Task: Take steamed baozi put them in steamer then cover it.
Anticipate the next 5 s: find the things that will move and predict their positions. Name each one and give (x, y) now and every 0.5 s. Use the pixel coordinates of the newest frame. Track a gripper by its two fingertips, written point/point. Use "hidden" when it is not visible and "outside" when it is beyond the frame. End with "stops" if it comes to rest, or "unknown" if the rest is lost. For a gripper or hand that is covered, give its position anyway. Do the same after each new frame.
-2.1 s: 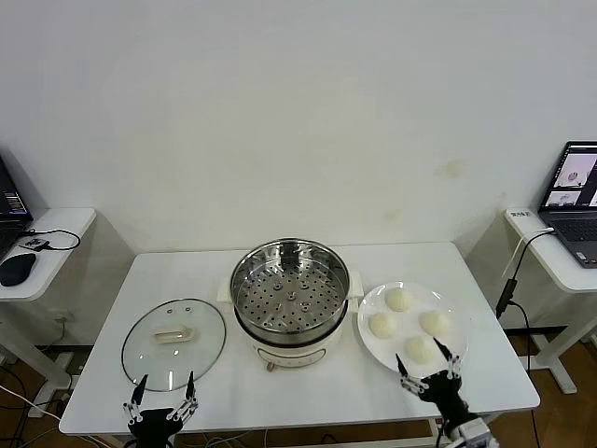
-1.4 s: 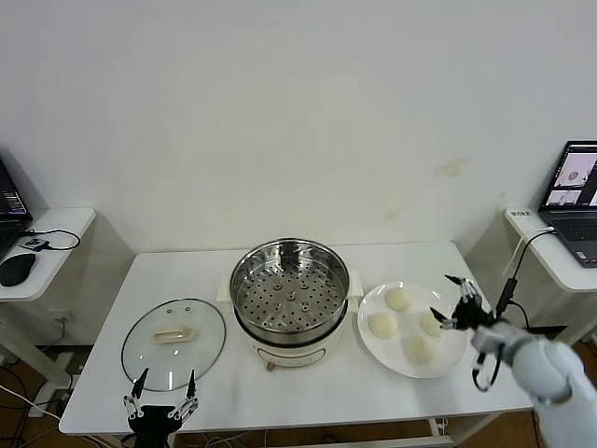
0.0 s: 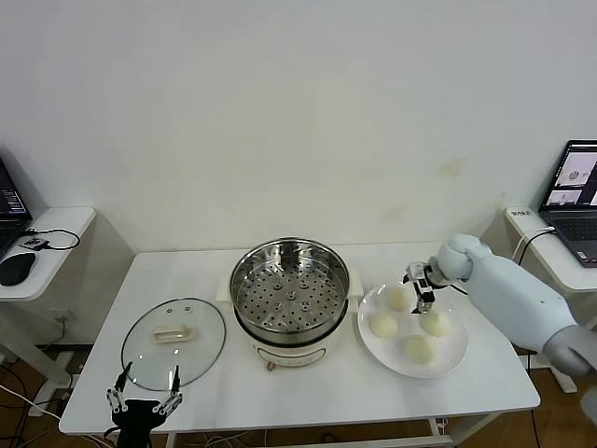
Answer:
white baozi: (398, 299) (398, 299) (399, 287) (392, 261) (342, 225) (292, 241) (290, 251) (288, 260) (287, 266) stops
robot's left gripper: (133, 360)/(179, 364) (131, 359)/(178, 363) (133, 359)/(180, 362) (140, 357)/(186, 361) (134, 355)/(180, 358) (130, 356)/(176, 359) (132, 354)/(179, 356) (135, 353)/(181, 357) (133, 349)/(180, 353) (131, 346)/(179, 351) (129, 350)/(176, 354)
robot's right gripper: (406, 283)/(413, 311) (401, 286)/(407, 309) (405, 280)/(410, 301) (389, 231)/(395, 254) (315, 212)/(326, 236) (281, 239)/(300, 257) (279, 255)/(301, 268) (276, 250)/(305, 267) (316, 231)/(337, 260) (393, 255)/(406, 289) (407, 284)/(417, 317)

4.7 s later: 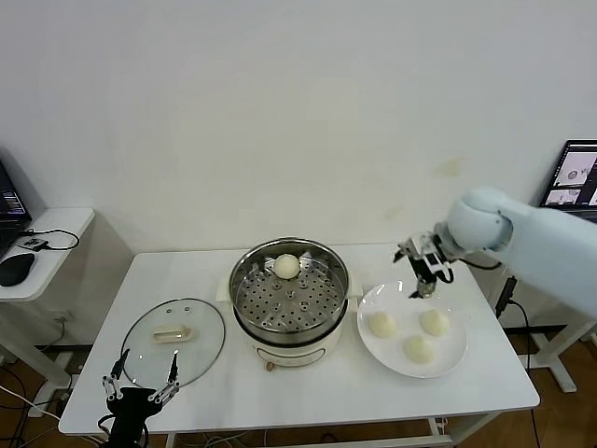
white baozi: (383, 325) (383, 325) (383, 325) (382, 307) (380, 284) (379, 261) (316, 262) (267, 273) (257, 286) stops
robot's left gripper: (130, 347)/(177, 352) (126, 351)/(173, 355) (126, 351)/(173, 356) (126, 352)/(173, 356) (125, 350)/(172, 354) (125, 345)/(172, 350) (117, 345)/(166, 350) (116, 342)/(164, 347) (116, 343)/(165, 347) (116, 342)/(164, 346) (121, 346)/(169, 351)
robot's right gripper: (406, 269)/(418, 303) (400, 293)/(409, 325) (385, 306)/(394, 337) (385, 311)/(392, 337) (390, 299)/(396, 322) (373, 239)/(378, 265) (304, 240)/(307, 267) (270, 265)/(270, 291) (263, 274)/(262, 299) (279, 258)/(281, 291) (359, 258)/(369, 293)

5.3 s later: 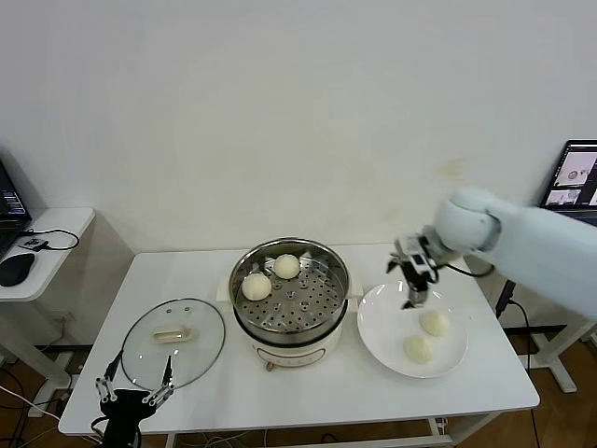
white baozi: (419, 349) (419, 349) (419, 349) (419, 345) (415, 316) (381, 267) (320, 262) (279, 295) (280, 308) stops
robot's left gripper: (124, 349)/(172, 354) (121, 350)/(169, 356) (115, 351)/(163, 356) (113, 351)/(162, 356) (115, 348)/(163, 353) (115, 346)/(163, 351) (103, 345)/(153, 348) (98, 344)/(149, 346) (98, 345)/(149, 347) (99, 343)/(150, 346) (98, 337)/(149, 340)
robot's right gripper: (401, 279)/(412, 314) (426, 315)/(435, 349) (423, 330)/(431, 364) (419, 334)/(425, 361) (421, 299)/(426, 325) (377, 237)/(383, 264) (300, 255)/(313, 281) (271, 288)/(293, 307) (269, 303)/(295, 318) (269, 292)/(301, 311) (318, 253)/(340, 283)

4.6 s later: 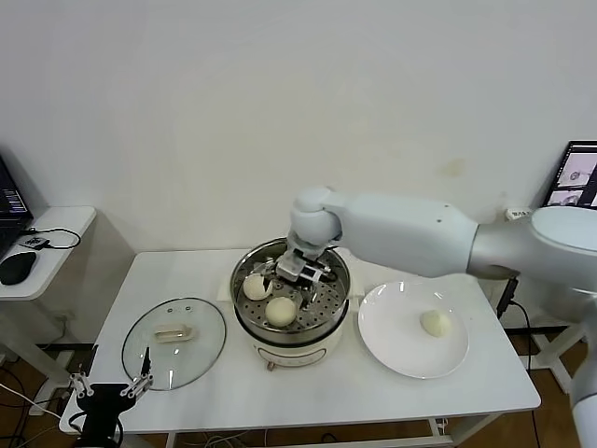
white baozi: (435, 323) (435, 323) (435, 323) (435, 323) (435, 323) (435, 322) (435, 316) (427, 295) (374, 262) (323, 268) (306, 277)
robot's right gripper: (272, 285)/(303, 306) (335, 250)/(354, 282) (415, 268)/(427, 301) (438, 293)/(447, 324) (435, 304)/(444, 335) (436, 310)/(443, 336) (437, 307)/(444, 331) (429, 283)/(435, 309) (372, 245)/(378, 272) (315, 255)/(319, 282) (308, 267)/(312, 292)

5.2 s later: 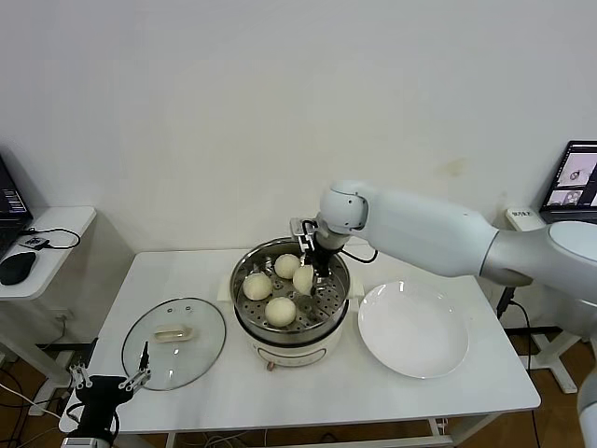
glass lid with cream handle: (173, 344) (173, 344) (173, 344) (173, 344) (173, 344) (173, 344) (173, 344) (173, 344) (173, 344) (172, 343) (161, 337)
robot's left gripper: (98, 335)/(148, 339) (100, 336)/(149, 340) (100, 333)/(150, 338) (100, 330)/(150, 335) (101, 333)/(150, 337) (108, 324)/(148, 339) (149, 324)/(165, 347) (161, 316)/(170, 340) (165, 305)/(171, 327) (167, 302)/(171, 317) (164, 305)/(165, 307)
robot's right gripper: (311, 269)/(316, 294) (319, 269)/(324, 298) (323, 249)/(328, 281) (317, 225)/(310, 260) (351, 218)/(325, 245) (446, 258)/(409, 271) (499, 319)/(457, 322) (509, 348)/(466, 349) (515, 365)/(471, 365) (510, 370)/(467, 370) (507, 370)/(464, 370)

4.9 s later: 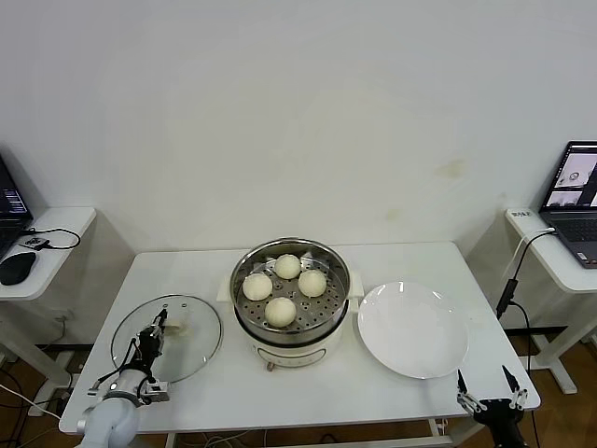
glass lid with cream handle: (166, 340) (142, 328) (148, 299) (203, 288) (258, 277) (281, 280) (289, 284) stops
robot's left gripper: (166, 306)/(168, 311) (140, 294)/(141, 296) (136, 261)/(138, 263) (201, 249)/(202, 251) (251, 236)/(252, 239) (277, 242)/(278, 245) (286, 247)/(286, 250) (290, 249)/(290, 251) (285, 244)/(288, 260) (232, 265)/(259, 291) (160, 326)/(205, 331)
robot's right gripper: (508, 370)/(465, 370) (502, 367)/(460, 369) (487, 367)/(446, 370) (462, 367)/(423, 374) (454, 368)/(416, 376) (450, 371)/(413, 380) (446, 372)/(409, 381) (444, 373)/(407, 382) (442, 373)/(405, 383) (442, 369)/(404, 379) (433, 367)/(395, 377)

